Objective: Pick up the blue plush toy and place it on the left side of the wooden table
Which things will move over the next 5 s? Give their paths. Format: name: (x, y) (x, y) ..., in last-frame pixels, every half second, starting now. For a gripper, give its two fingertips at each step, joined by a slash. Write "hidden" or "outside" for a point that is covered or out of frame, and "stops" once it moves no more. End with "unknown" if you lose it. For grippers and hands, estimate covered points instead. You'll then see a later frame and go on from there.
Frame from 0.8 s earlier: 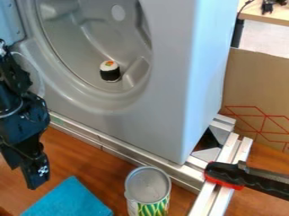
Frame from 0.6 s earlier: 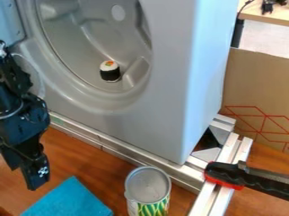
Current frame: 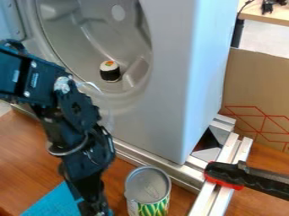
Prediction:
blue plush toy: hidden hidden hidden hidden hidden hidden (54, 155) (25, 144) (7, 138) (1, 139) (3, 143)
black robot gripper: (99, 214)/(88, 214) outside outside outside outside outside (49, 164)/(52, 152) (28, 152)/(33, 142) outside outside outside

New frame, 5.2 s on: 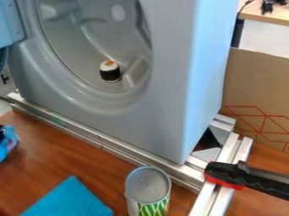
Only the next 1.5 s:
blue plush toy: (4, 143) (10, 141) stops
black robot gripper: (0, 142)/(3, 131) (2, 142)/(6, 130) (33, 176)/(31, 167) (58, 210)/(52, 205)

